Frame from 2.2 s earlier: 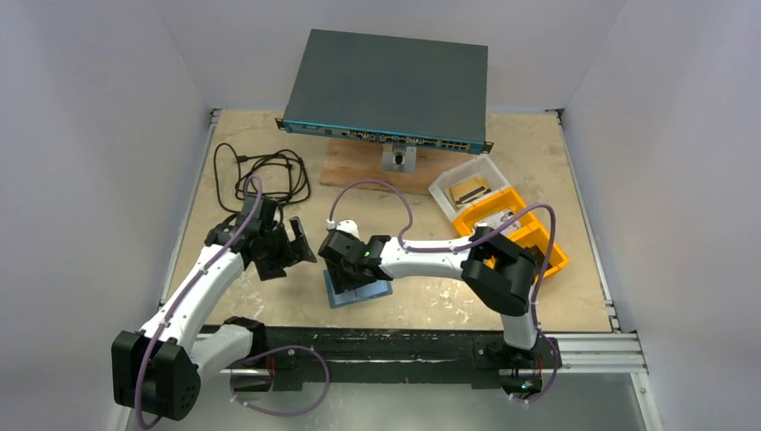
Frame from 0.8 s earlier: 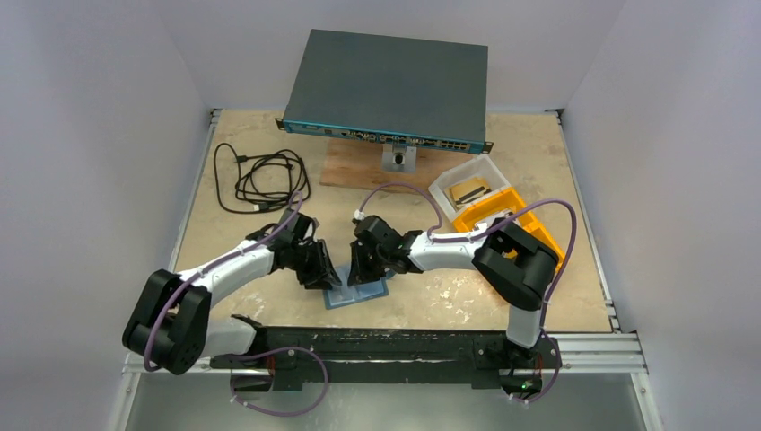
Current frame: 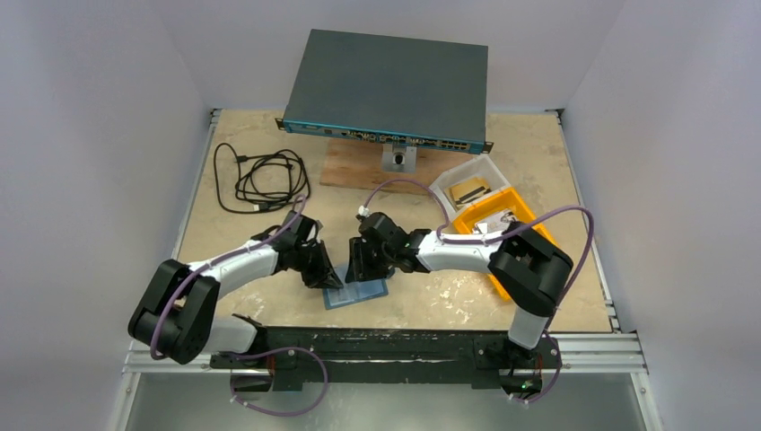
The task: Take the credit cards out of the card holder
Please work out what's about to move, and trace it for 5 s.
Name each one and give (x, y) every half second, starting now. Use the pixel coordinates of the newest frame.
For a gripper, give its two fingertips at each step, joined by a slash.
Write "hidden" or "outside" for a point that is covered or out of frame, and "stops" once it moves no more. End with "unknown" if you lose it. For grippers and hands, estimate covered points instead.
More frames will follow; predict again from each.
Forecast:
robot's left gripper: (342, 285)/(342, 285) (347, 280)/(348, 279) (368, 272)/(375, 269) (362, 274)/(369, 272) (328, 273)/(335, 270) (305, 273)/(311, 269) (307, 275)/(314, 271) (322, 282)/(328, 278) (335, 284)/(340, 282) stops
robot's right gripper: (348, 279)/(357, 278) (357, 263)/(370, 262) (379, 257)/(393, 257) (381, 261)/(394, 261) (355, 267)/(367, 266) (335, 280)/(349, 276) (339, 283)/(347, 280) (346, 282)/(347, 281) (346, 282)/(347, 281) (346, 281)/(349, 281) (342, 262)/(353, 260)

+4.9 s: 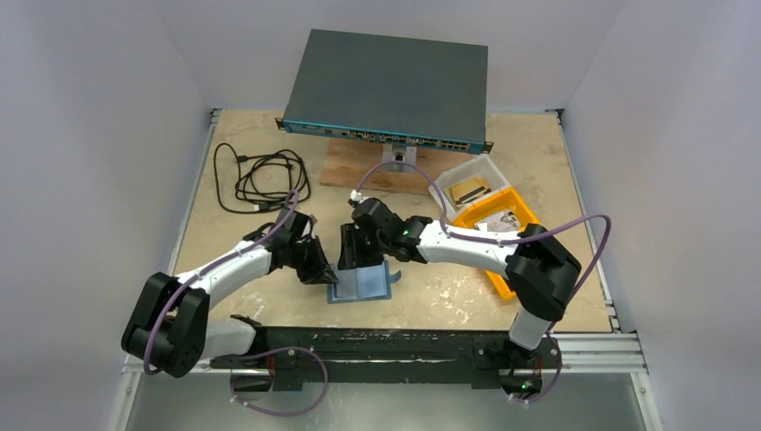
robot's left gripper: (337, 280)/(337, 280) (354, 274)/(355, 274) (372, 276)/(381, 273) (359, 266)/(371, 261) (333, 274)/(337, 272) (335, 278)/(335, 278) stops
robot's right gripper: (340, 266)/(351, 265) (368, 250)/(381, 249) (388, 254)/(401, 254) (377, 261)/(388, 261) (347, 275)/(356, 275) (348, 275)/(357, 275) (344, 275)/(352, 275) (347, 274)/(354, 274) (354, 277)/(357, 278) stops

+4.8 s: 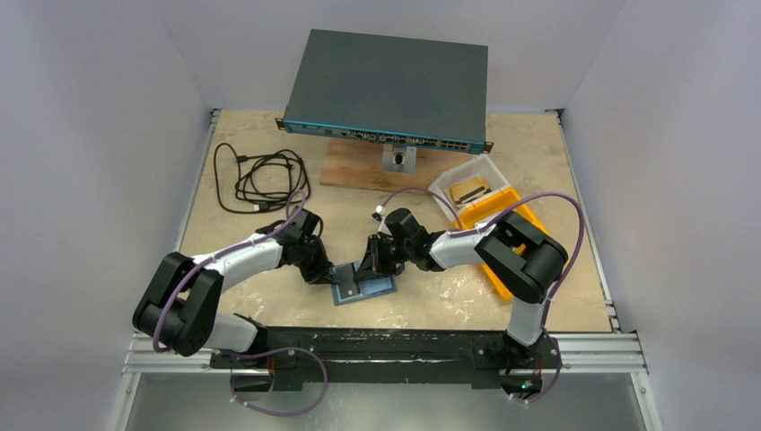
black credit card: (347, 281) (352, 280) (356, 279) (355, 279) (358, 276) (369, 270) (382, 263) (405, 251) (458, 239) (503, 250) (518, 265)
robot's left gripper: (337, 281)/(337, 281) (338, 281)/(338, 281) (338, 281)/(338, 281) (339, 281)/(339, 281) (338, 282)/(338, 282) (338, 281)/(338, 281) (335, 266)/(342, 263) (335, 262)/(348, 258) stops
robot's right gripper: (356, 279)/(356, 279) (361, 277)/(361, 277) (364, 276)/(366, 277) (360, 276)/(364, 277) (364, 276)/(364, 276) (377, 268)/(377, 268) (384, 264)/(384, 264) (405, 249)/(405, 249) (463, 236)/(463, 236) (520, 242)/(520, 242) (535, 256)/(535, 256)

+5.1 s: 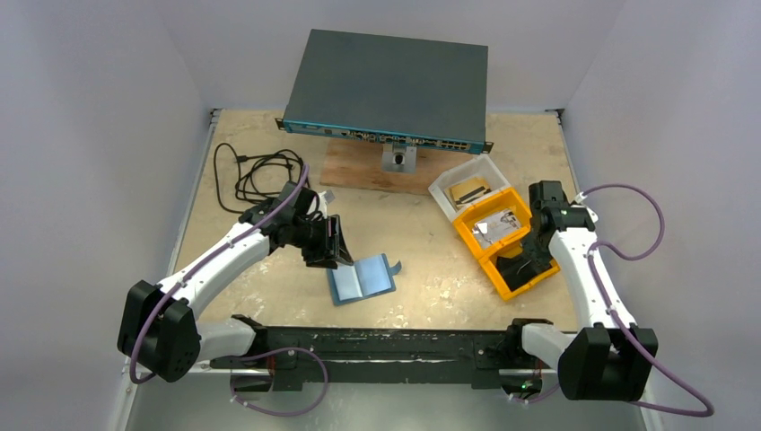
robot's left gripper: (339, 265)/(351, 262) (339, 265)/(351, 262) (339, 265)/(351, 262) (335, 265)/(349, 262) (327, 280)/(341, 275) (324, 290)/(341, 283) (333, 285)/(343, 280) (339, 279)/(341, 278) (350, 265)/(353, 264) (364, 268)/(367, 266) (369, 269)/(380, 264)
robot's right gripper: (534, 259)/(534, 259) (532, 257)/(532, 257) (524, 249)/(532, 257) (490, 224)/(511, 240) (403, 243)/(424, 247) (380, 262)/(400, 261) (387, 267)/(399, 265) (396, 265)/(396, 265) stops

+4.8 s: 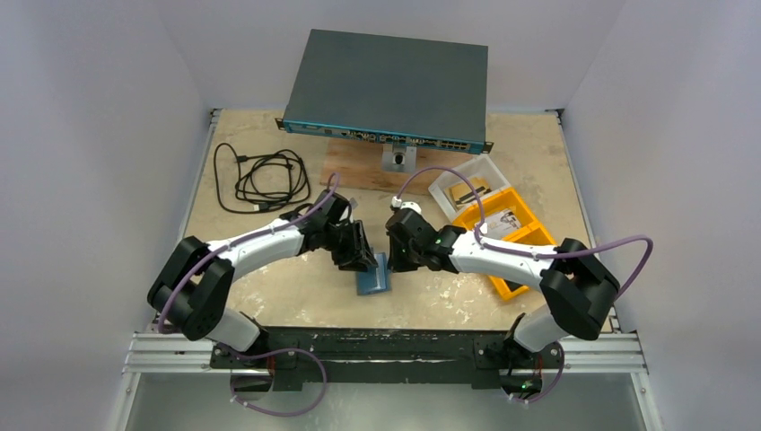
robot's left gripper: (368, 269)/(376, 265) (369, 270)/(382, 264) (366, 264)/(374, 261) (359, 270)/(359, 270) (365, 275)/(366, 275) (366, 275)/(366, 275) (366, 275)/(366, 275) (359, 270)/(360, 270) (327, 243)/(339, 241) (293, 226)/(329, 224) (289, 222)/(325, 220)
robot's right gripper: (390, 265)/(390, 265) (393, 268)/(393, 268) (392, 269)/(392, 269) (393, 269)/(393, 269) (389, 266)/(389, 266) (377, 268)/(380, 268) (367, 269)/(375, 269) (366, 269)/(374, 269) (349, 240)/(373, 239) (366, 209)/(396, 209) (369, 206)/(400, 206)

